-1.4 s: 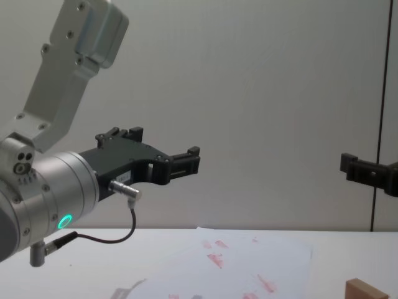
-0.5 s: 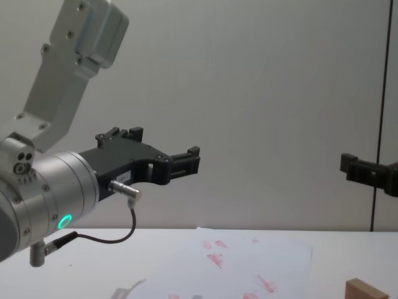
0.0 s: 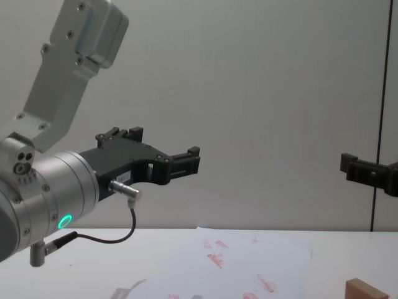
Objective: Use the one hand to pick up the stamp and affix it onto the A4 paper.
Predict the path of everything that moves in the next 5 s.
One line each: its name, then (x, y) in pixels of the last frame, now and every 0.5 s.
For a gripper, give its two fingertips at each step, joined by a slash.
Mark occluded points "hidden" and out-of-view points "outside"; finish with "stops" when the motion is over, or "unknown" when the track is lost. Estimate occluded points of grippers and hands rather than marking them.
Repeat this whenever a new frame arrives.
wooden block stamp: (366, 296) (366, 296) (366, 296) (366, 296) (366, 296) (366, 296) (366, 296) (366, 296) (364, 295) (356, 281) (327, 227)
right gripper: (346, 162)/(397, 151) (360, 179)/(397, 166) (375, 196)/(397, 181) (388, 235)/(397, 215) (382, 289)/(397, 262) (359, 298)/(397, 273) (348, 298)/(392, 282) (351, 298)/(379, 287) (352, 298)/(372, 292) (345, 284)/(365, 277) (316, 228)/(337, 221)

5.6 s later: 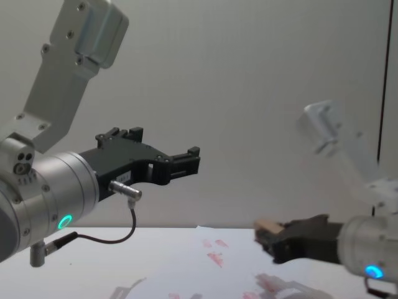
wooden block stamp: (269, 234) (250, 252) (248, 262) (252, 263) (250, 229) (261, 193) (321, 218) (361, 246) (372, 273) (363, 285) (354, 289)
right gripper: (261, 235)/(278, 230) (243, 255)/(259, 249) (241, 266)/(257, 260) (245, 268)/(261, 262) (243, 233)/(258, 228) (253, 194)/(270, 191) (311, 218)/(332, 214) (351, 247)/(373, 241) (361, 275)/(383, 269) (351, 288)/(373, 281) (339, 292)/(365, 281)

